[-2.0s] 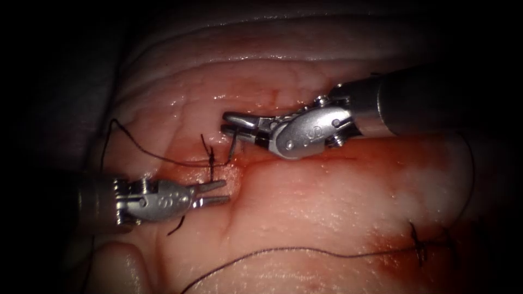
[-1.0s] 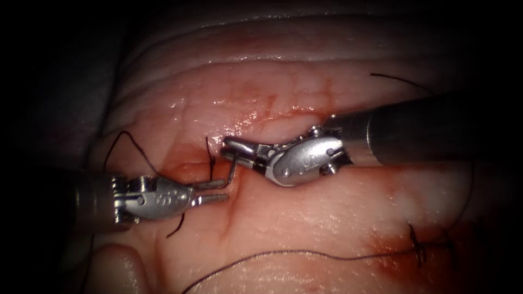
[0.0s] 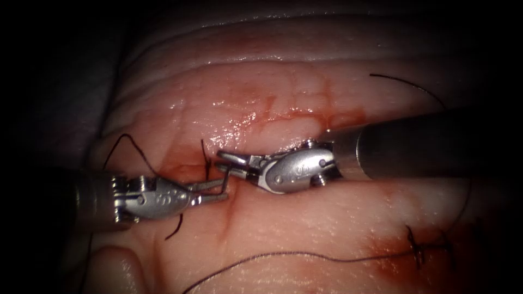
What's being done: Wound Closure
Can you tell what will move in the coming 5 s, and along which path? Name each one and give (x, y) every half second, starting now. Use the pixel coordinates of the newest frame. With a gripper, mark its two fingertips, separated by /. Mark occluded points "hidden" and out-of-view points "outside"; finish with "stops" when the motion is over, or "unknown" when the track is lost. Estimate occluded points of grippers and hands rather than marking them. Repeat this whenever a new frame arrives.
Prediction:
curved suture needle: (226, 174) (235, 171) (235, 156) (233, 138) (229, 119) (230, 115) (229, 125) (231, 147) (235, 165) (238, 152) (238, 149)
black suture thread: (134, 180) (137, 176) (136, 169) (133, 160) (129, 145) (126, 133) (125, 127) (129, 130) (134, 134) (136, 132) (139, 131)
left gripper: (223, 182)/(228, 197) (228, 181)/(231, 196) (231, 182)/(235, 196) (233, 183)/(237, 197) stops
right gripper: (218, 154)/(215, 166) (226, 151)/(223, 163) (226, 136)/(223, 148) (222, 117)/(220, 131) (217, 101)/(214, 114) (215, 93)/(212, 104) (211, 100)/(208, 109) (211, 121)/(208, 130) (212, 133)/(210, 145) (209, 106)/(205, 131) (210, 104)/(204, 125)

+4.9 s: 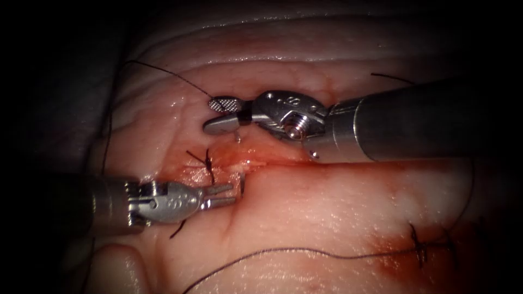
curved suture needle: (239, 151) (235, 140) (234, 171) (238, 161) (241, 157) (241, 158) (240, 158) (235, 146) (228, 132) (226, 123) (230, 120)
black suture thread: (138, 131) (144, 135) (147, 147) (149, 142) (150, 140) (152, 144) (152, 148) (155, 160) (159, 174) (163, 181) (168, 178)
left gripper: (233, 186)/(235, 200) (232, 187)/(235, 200) (231, 189)/(234, 202) (237, 180)/(238, 201) (246, 172)/(244, 201) (252, 180)/(251, 197) (248, 176)/(249, 189) (242, 160)/(243, 174) (236, 140)/(237, 158) (234, 133)/(235, 151) (238, 142)/(240, 159)
right gripper: (209, 104)/(203, 127) (212, 106)/(208, 115) (210, 137)/(207, 147) (237, 109)/(234, 130) (263, 101)/(260, 126) (269, 104)/(265, 129) (269, 113)/(266, 138) (267, 118)/(264, 141) (266, 122)/(263, 142) (267, 124)/(264, 143) (274, 124)/(272, 142)

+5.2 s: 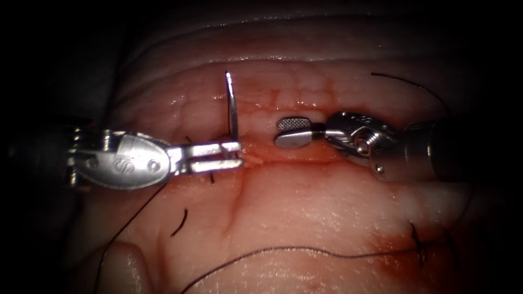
curved suture needle: (232, 119) (239, 141) (245, 143) (251, 146) (254, 148) (268, 146) (280, 145) (276, 151) (269, 162) (258, 147) (253, 136)
black suture thread: (169, 176) (174, 177) (176, 174) (177, 174) (178, 175) (183, 171) (189, 168) (189, 170) (185, 175) (181, 174) (178, 174)
left gripper: (239, 146)/(242, 163) (250, 173)/(252, 187) (256, 176)/(258, 187) (263, 178)/(264, 189) (266, 181)/(267, 192) (253, 177)/(254, 186) (238, 172)/(239, 179) (235, 169)/(234, 175) (237, 162)/(235, 166) (234, 167)/(227, 174) (234, 162)/(221, 179)
right gripper: (277, 124)/(275, 142) (278, 123)/(278, 140) (261, 128)/(260, 141) (243, 128)/(241, 140) (234, 141)/(233, 148) (243, 134)/(241, 140) (253, 123)/(251, 130) (249, 122)/(248, 131) (242, 130)/(241, 140) (232, 112)/(231, 122) (235, 97)/(232, 109)

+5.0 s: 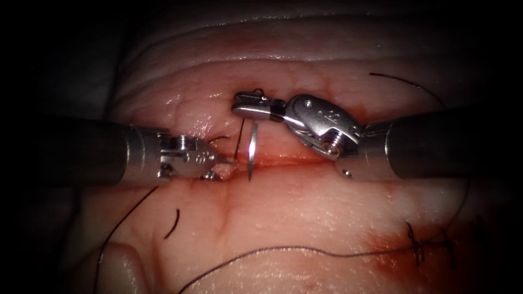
curved suture needle: (253, 136) (244, 141) (241, 147) (242, 148) (244, 145) (245, 142) (243, 139) (242, 135) (240, 141) (239, 149) (240, 156)
black suture thread: (178, 174) (176, 177) (175, 180) (175, 180) (175, 179) (175, 178) (174, 177) (174, 175) (173, 177) (173, 180) (173, 183)
left gripper: (234, 162)/(221, 179) (231, 162)/(219, 180) (230, 158)/(219, 180) (231, 160)/(225, 190) (237, 179)/(237, 213) (244, 195)/(245, 224) (243, 196)/(244, 224) (243, 197)/(243, 224) (239, 201)/(241, 226) (235, 204)/(238, 228) (231, 208)/(236, 231)
right gripper: (235, 97)/(232, 109) (229, 102)/(225, 115) (228, 111)/(223, 125) (229, 114)/(224, 128) (228, 114)/(224, 127) (226, 109)/(222, 122) (224, 103)/(221, 115) (222, 97)/(219, 108) (218, 104)/(216, 115) (214, 114)/(212, 125) (215, 124)/(212, 135)

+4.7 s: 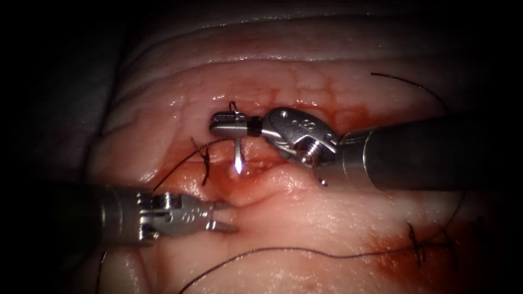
curved suture needle: (238, 152) (241, 159) (241, 168) (239, 179) (236, 190) (234, 194) (238, 172) (241, 158) (240, 162) (238, 165) (235, 162)
black suture thread: (172, 181) (173, 184) (173, 186) (173, 186) (174, 185) (174, 184) (174, 180) (174, 178) (180, 176) (186, 176) (181, 182)
left gripper: (233, 206)/(237, 229) (229, 209)/(236, 231) (227, 212)/(235, 233) (226, 212)/(235, 233) (226, 212)/(234, 232) (227, 209)/(233, 229) (229, 199)/(232, 220) (238, 186)/(239, 209) (249, 178)/(250, 199) (249, 179)/(250, 190) (241, 171)/(238, 182)
right gripper: (212, 118)/(210, 129) (216, 128)/(214, 139) (217, 137)/(214, 149) (214, 149)/(212, 160) (210, 163)/(208, 173) (211, 167)/(210, 178) (233, 135)/(232, 154) (256, 114)/(256, 136) (274, 120)/(276, 143) (277, 146)/(281, 176) (269, 169)/(273, 208)

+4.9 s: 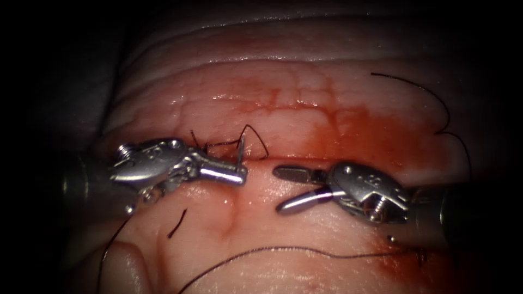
curved suture needle: (239, 160) (217, 169) (198, 180) (178, 198) (160, 202) (157, 205) (157, 215) (162, 226) (151, 221) (88, 164) (86, 142)
black suture thread: (184, 180) (171, 188) (164, 190) (164, 188) (167, 185) (170, 184) (172, 185) (187, 197) (192, 209) (170, 188) (167, 176)
left gripper: (246, 170)/(244, 180) (220, 176)/(215, 190) (200, 190)/(194, 207) (180, 220)/(176, 241) (161, 230)/(159, 253) (157, 239)/(156, 261) (158, 252)/(157, 273) (165, 265)/(164, 285) (155, 260)/(154, 279) (97, 191)/(97, 211) (96, 167)/(98, 185)
right gripper: (273, 171)/(278, 210) (256, 165)/(255, 200) (241, 161)/(238, 192) (235, 161)/(232, 189) (239, 163)/(235, 192) (236, 161)/(231, 190) (237, 171)/(235, 187) (236, 224)/(236, 231) (224, 250)/(225, 280) (244, 180)/(243, 232) (226, 162)/(226, 194)

